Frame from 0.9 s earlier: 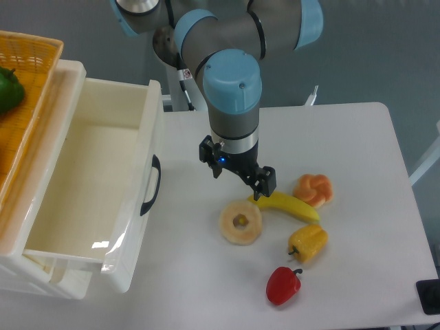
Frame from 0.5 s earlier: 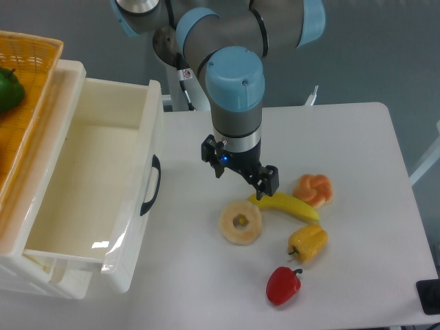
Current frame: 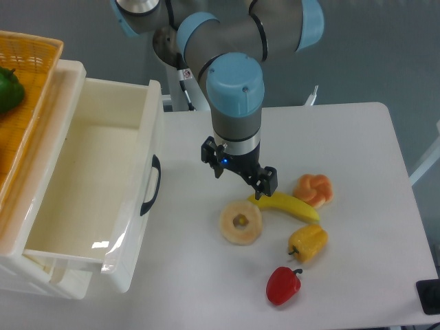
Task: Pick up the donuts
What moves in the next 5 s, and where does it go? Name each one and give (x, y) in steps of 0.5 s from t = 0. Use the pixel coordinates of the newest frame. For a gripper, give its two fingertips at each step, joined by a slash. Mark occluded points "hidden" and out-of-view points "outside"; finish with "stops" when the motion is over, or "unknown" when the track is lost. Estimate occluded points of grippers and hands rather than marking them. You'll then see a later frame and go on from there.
gripper: (258, 195)/(221, 175) (254, 197)/(218, 179) (251, 198)/(213, 184) (252, 207)/(213, 199) (257, 218)/(219, 210) (269, 221)/(232, 214) (273, 226)/(237, 220) (272, 226)/(236, 220) (274, 225)/(239, 220) (273, 226)/(238, 220) (268, 226)/(240, 221)

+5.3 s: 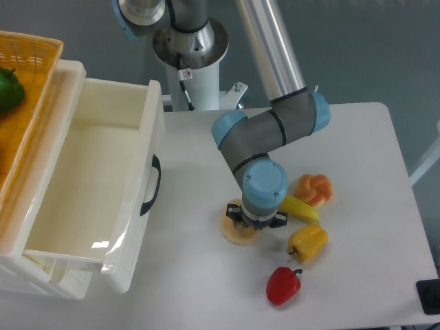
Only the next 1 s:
tan ring donut: (241, 222) (243, 221) (230, 221)
gripper: (261, 225)/(247, 223) (257, 224)/(256, 224) (246, 224)/(244, 223)

